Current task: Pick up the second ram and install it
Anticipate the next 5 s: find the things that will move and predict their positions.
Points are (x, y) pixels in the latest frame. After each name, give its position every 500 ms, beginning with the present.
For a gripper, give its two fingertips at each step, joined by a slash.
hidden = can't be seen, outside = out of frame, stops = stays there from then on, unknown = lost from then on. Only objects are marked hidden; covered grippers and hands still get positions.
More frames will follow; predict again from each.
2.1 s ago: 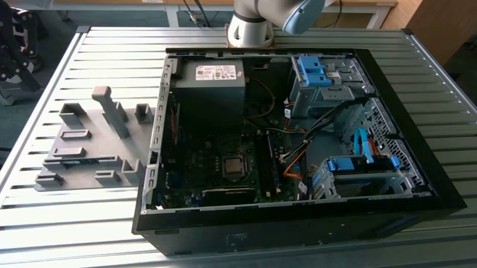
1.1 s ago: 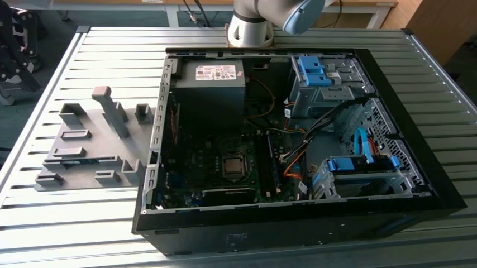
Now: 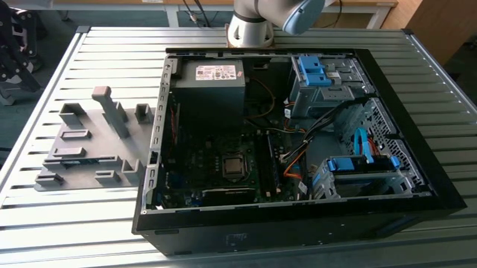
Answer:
gripper: (37, 95)/(37, 95) (37, 95)/(37, 95) (37, 95)/(37, 95) (37, 95)/(36, 95) (38, 96)/(38, 97) (39, 98)/(39, 98) (37, 100)/(37, 100) (36, 101)/(36, 101) (38, 102)/(37, 103) (37, 105)/(36, 105) (40, 101)/(35, 110)

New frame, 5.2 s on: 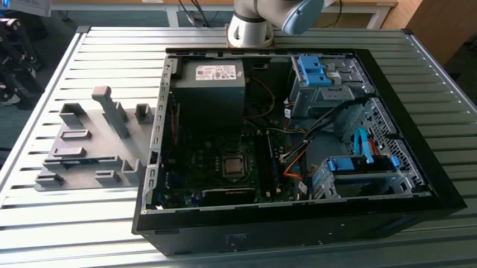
gripper: (41, 100)/(34, 112) (44, 101)/(36, 116) (47, 105)/(39, 120) (50, 108)/(42, 123) (52, 112)/(45, 126) (52, 115)/(47, 126) (52, 115)/(47, 126) (53, 115)/(48, 126) (54, 118)/(49, 129) (56, 121)/(51, 132) (58, 126)/(53, 137)

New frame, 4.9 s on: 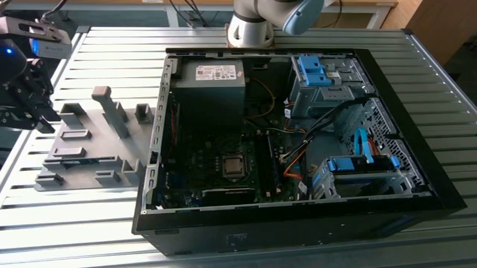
gripper: (58, 125)/(52, 136) (60, 129)/(55, 140) (62, 132)/(57, 143) (64, 135)/(59, 145) (65, 137)/(61, 148) (67, 139)/(62, 150) (69, 141)/(64, 152) (70, 143)/(66, 154) (72, 146)/(67, 156) (73, 148)/(69, 158) (74, 150)/(70, 160)

